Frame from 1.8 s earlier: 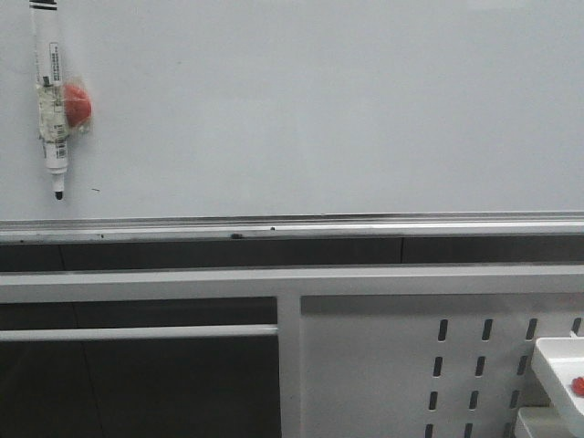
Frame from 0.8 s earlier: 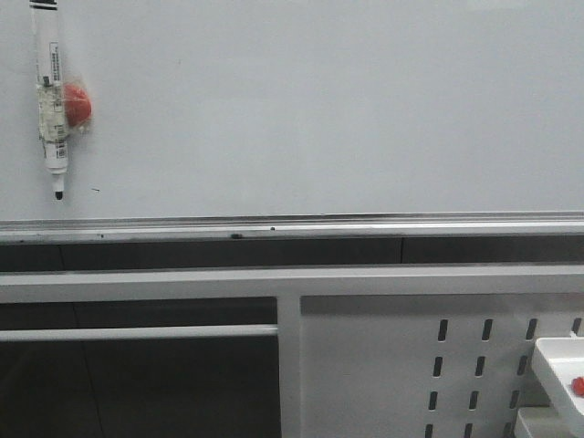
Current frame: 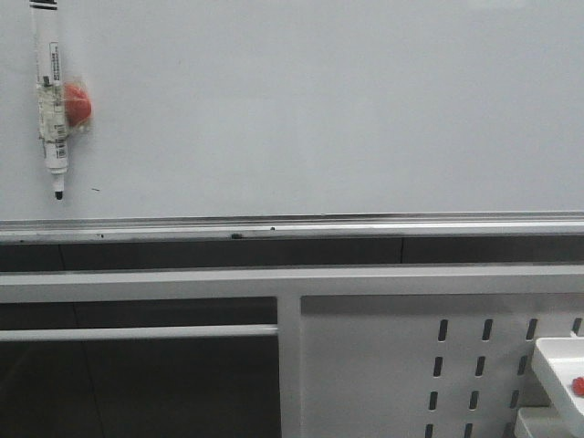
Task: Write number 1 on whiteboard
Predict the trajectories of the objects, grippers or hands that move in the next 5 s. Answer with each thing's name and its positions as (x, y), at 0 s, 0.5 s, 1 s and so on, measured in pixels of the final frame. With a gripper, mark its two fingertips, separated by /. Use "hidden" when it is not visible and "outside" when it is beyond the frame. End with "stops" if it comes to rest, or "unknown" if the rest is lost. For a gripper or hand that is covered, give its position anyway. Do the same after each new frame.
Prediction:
white marker with taped red magnet: (53, 97) (53, 97) (53, 97) (53, 97) (53, 97) (53, 97) (59, 96) (67, 96) stops
left gripper: outside outside outside outside (66, 148)/(0, 146) (88, 119)/(15, 113) (84, 117)/(26, 112) (71, 123)/(36, 120) (101, 121)/(71, 109) (106, 114)/(70, 64) (114, 111)/(82, 47)

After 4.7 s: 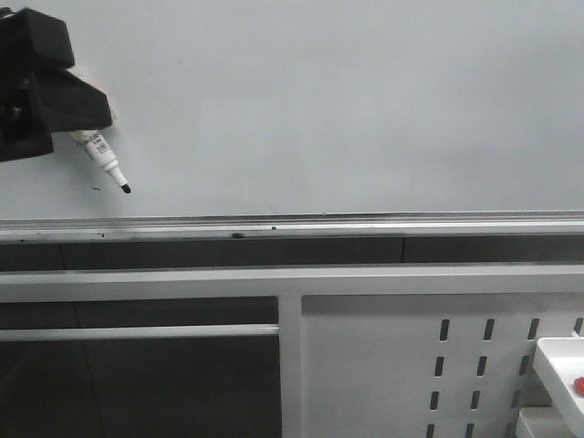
white marker with taped red magnet: (67, 99) (71, 93) (75, 87) (88, 76) (135, 46) (182, 16) (181, 3) (179, 0) (176, 0) (171, 0) (269, 0)
left gripper: (109, 111)/(70, 46) (117, 111)/(89, 48) (126, 111)/(109, 50) (138, 109)/(116, 61) (166, 104)/(75, 104) (194, 99)/(35, 148) (193, 78)/(9, 122) (191, 75)/(4, 116) (189, 77)/(3, 112) outside outside

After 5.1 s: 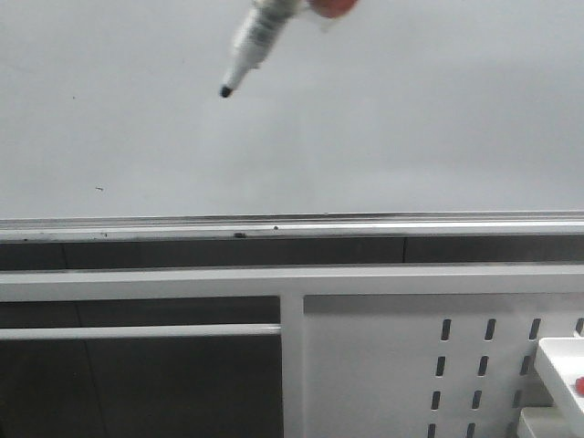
white marker with taped red magnet: (294, 0) (433, 0) (424, 0) (414, 0) (399, 0) (361, 0) (367, 6) (373, 6) (370, 8) (356, 100) (339, 129)
right gripper: outside outside outside outside outside (374, 0)/(465, 29) (378, 0)/(448, 40) (381, 0)/(446, 41) (376, 0)/(438, 40) (350, 88)/(393, 146) (329, 122)/(392, 180)

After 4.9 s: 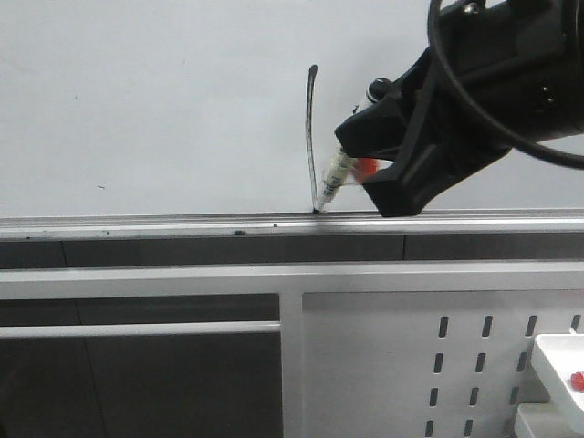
white marker with taped red magnet: (353, 145) (287, 64) (219, 0) (105, 0) (46, 0) (28, 0) (18, 0) (18, 0) (20, 0) (97, 0) (190, 27)
left gripper: outside outside outside outside outside outside outside outside outside (130, 0)/(151, 0) (212, 81)/(244, 59)
right gripper: (341, 142)/(374, 199) (292, 60)/(447, 123) outside outside outside outside outside outside outside outside outside

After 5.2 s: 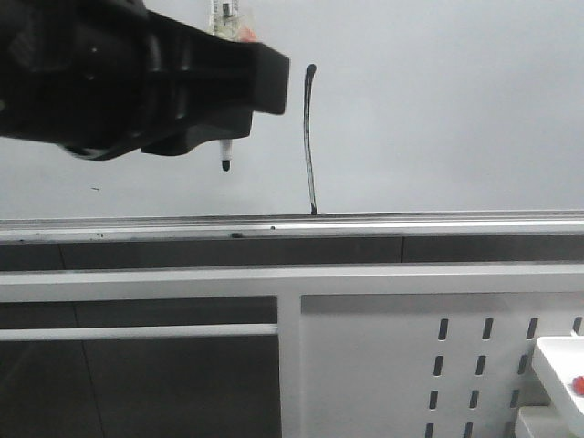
white marker with taped red magnet: (228, 38) (231, 50) (232, 60) stops
left gripper: (248, 117)/(286, 85) (251, 120)/(288, 73) (254, 123)/(289, 62) (256, 123)/(290, 52) (254, 109)/(283, 36) (263, 88)/(232, 63) (267, 71)/(180, 95) outside outside outside outside

